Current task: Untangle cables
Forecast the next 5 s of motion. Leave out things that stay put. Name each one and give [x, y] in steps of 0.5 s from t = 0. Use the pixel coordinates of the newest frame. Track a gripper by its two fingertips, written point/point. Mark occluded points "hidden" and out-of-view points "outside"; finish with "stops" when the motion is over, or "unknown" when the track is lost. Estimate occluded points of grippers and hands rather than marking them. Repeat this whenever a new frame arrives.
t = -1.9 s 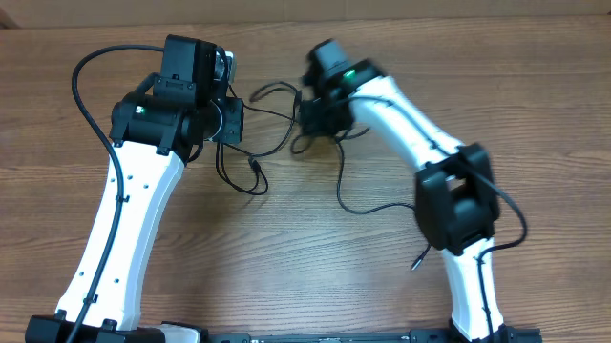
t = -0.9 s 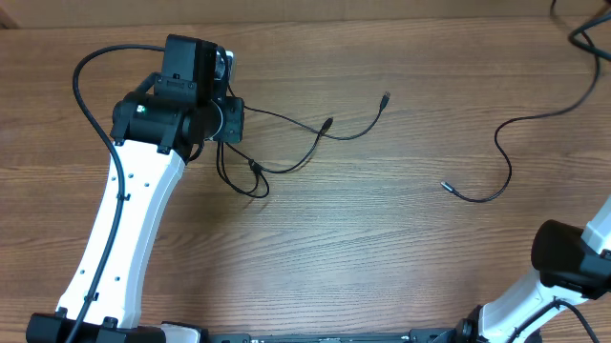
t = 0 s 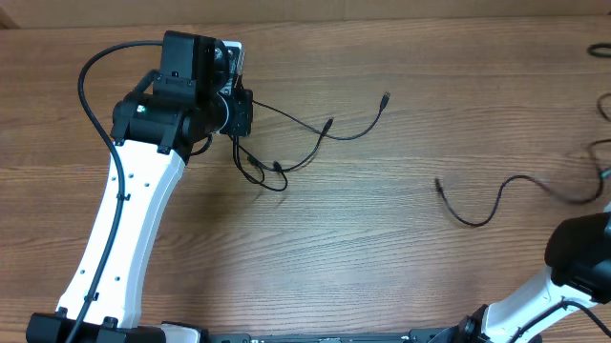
long black cable with silver plugs: [544, 175] [544, 170] [544, 170] [544, 170] [544, 170] [546, 162] [556, 126] [551, 131] [542, 146] [535, 158] [535, 159]
robot's left gripper: [243, 107]/[243, 108] [243, 109]/[243, 109] [243, 109]/[244, 109] [242, 109]/[242, 109] [242, 110]/[242, 110] [242, 111]/[242, 111] [241, 113]/[242, 113] [241, 114]/[242, 114] [241, 115]/[241, 115] [241, 114]/[241, 114] [238, 95]/[276, 99]
robot's right gripper: outside [550, 120]/[586, 148] [490, 171]/[520, 200] [474, 191]/[501, 224] [445, 211]/[465, 243] [456, 215]/[456, 216] [513, 128]/[513, 128] outside [559, 140]/[581, 168] [487, 193]/[512, 218] [456, 226]/[479, 251]

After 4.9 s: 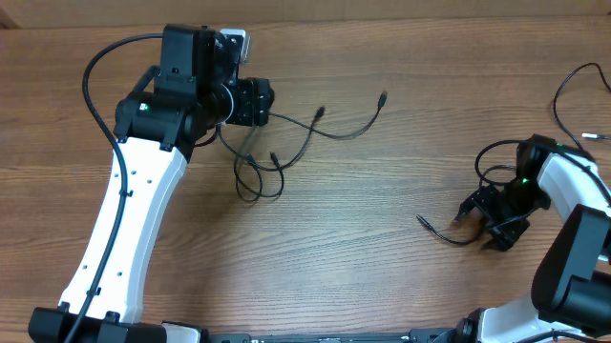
long black cable with silver plugs: [535, 158] [537, 160] [546, 147] [579, 104] [588, 97] [584, 122] [578, 162] stops
medium black cable: [256, 145] [232, 139] [231, 139] [227, 139] [227, 139] [227, 139] [227, 139] [227, 139] [227, 139] [227, 139] [246, 148]
short black cable: [284, 135] [262, 135] stops
robot's left gripper: [237, 92]/[274, 96] [236, 106]/[275, 110] [233, 130]/[273, 133] [232, 151]/[271, 153] [232, 154]/[270, 155] [231, 154]/[272, 155] [194, 162]/[242, 150] [151, 185]/[192, 156] [147, 188]/[189, 159] [147, 188]/[189, 159] [151, 184]/[192, 154]
robot's right gripper: [458, 223]/[482, 247] [458, 242]/[458, 243] [479, 217]/[479, 217] outside outside outside [526, 109]/[555, 137] [381, 116]/[419, 121] [274, 147]/[313, 138] [264, 136]/[292, 134] [306, 161]/[306, 161]

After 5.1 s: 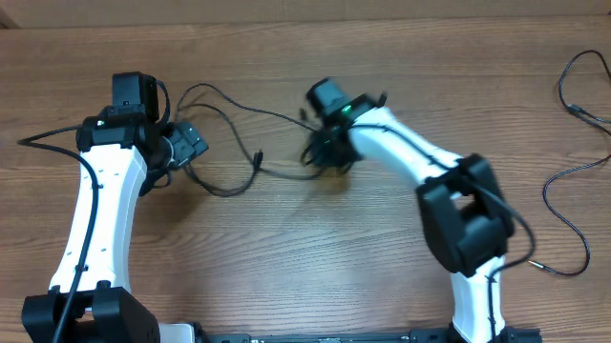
medium black cable: [250, 151] [320, 159] [321, 159] [426, 145] [543, 125] [572, 120] [552, 131] [556, 148] [555, 152] stops
short black cable: [260, 135] [280, 145] [282, 145] [260, 143] [245, 143] [267, 149] [270, 151] [270, 152] [300, 129] [329, 106] [325, 107]
robot's left gripper: [155, 178]/[196, 148] [192, 164]/[228, 143] [221, 171]/[241, 159] [189, 140]/[189, 140] [177, 118]/[177, 118] [237, 122]/[238, 122] [245, 126]/[245, 126] [244, 126]/[245, 126] [318, 81]/[319, 81] [279, 123]/[324, 127] [197, 130]/[244, 118]
robot's right gripper: [328, 159]/[328, 159] [373, 126]/[373, 126] [374, 130]/[374, 130] [466, 119]/[466, 119] outside outside outside outside [570, 80]/[606, 113] [508, 76]/[553, 101] [427, 82]/[474, 93]

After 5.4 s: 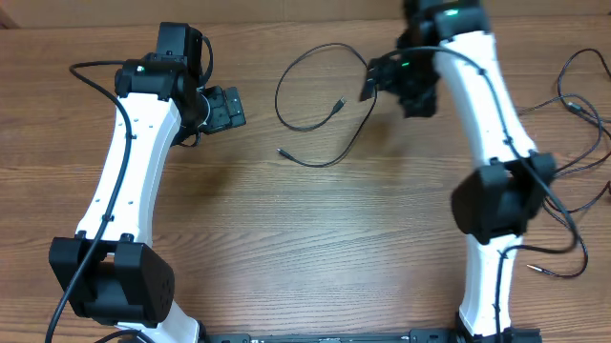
short black cable: [325, 107] [325, 107] [325, 107] [322, 106] [317, 105] [316, 105] [317, 105] [317, 108] [313, 113] [346, 108] [433, 119]
robot's right gripper: [362, 101]/[403, 114] [333, 108]/[370, 123] [332, 118]/[365, 131] [318, 114]/[353, 130] [302, 121]/[335, 135] [302, 125]/[334, 141] [312, 124]/[340, 139] [325, 138]/[344, 147] [332, 148]/[332, 148] [375, 128]/[375, 128] [554, 87]/[554, 87]

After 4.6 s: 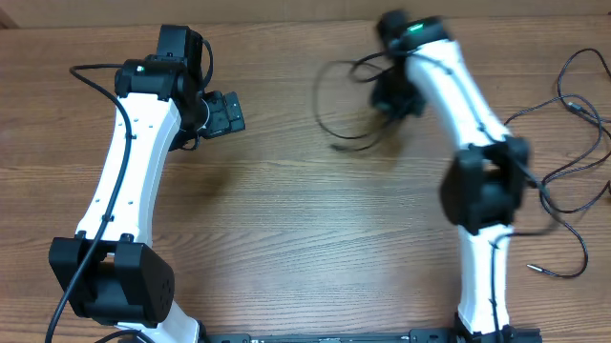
short black cable: [354, 107] [453, 123] [532, 141] [533, 146] stops
robot's left gripper: [190, 139]/[237, 125] [190, 139]/[237, 125] [190, 139]/[237, 125] [230, 108]/[278, 107] [190, 167]/[241, 162] [174, 191]/[227, 184] [144, 223]/[202, 212] [124, 248]/[185, 235] [128, 266]/[187, 252] stops
robot's right gripper: [397, 116]/[397, 116] [586, 96]/[586, 96] outside [484, 71]/[524, 92] [404, 105]/[453, 107] [410, 141]/[459, 145] [418, 144]/[468, 147] [445, 158]/[502, 159] [441, 158]/[497, 159] [434, 138]/[488, 139] [453, 149]/[512, 144]

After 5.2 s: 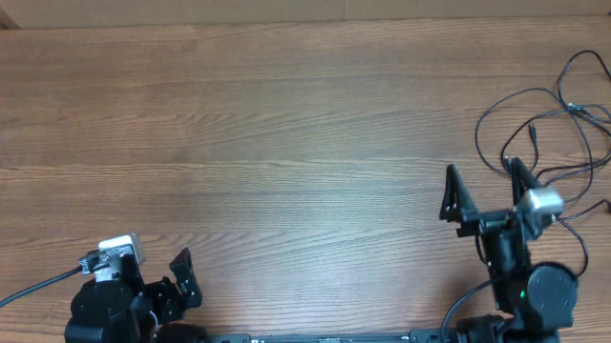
robot's left gripper: [128, 266]/[187, 252] [128, 266]/[187, 252] [128, 266]/[187, 252] [128, 266]/[188, 252] [128, 266]/[187, 252] [128, 266]/[187, 252] [125, 267]/[184, 251] [132, 229]/[187, 217] [148, 193]/[204, 193] [160, 199]/[213, 203] [160, 199]/[213, 203]
robot's right gripper: [453, 166]/[511, 160] [446, 184]/[502, 177] [442, 186]/[498, 177] [441, 186]/[498, 177] [428, 195]/[479, 187] stops

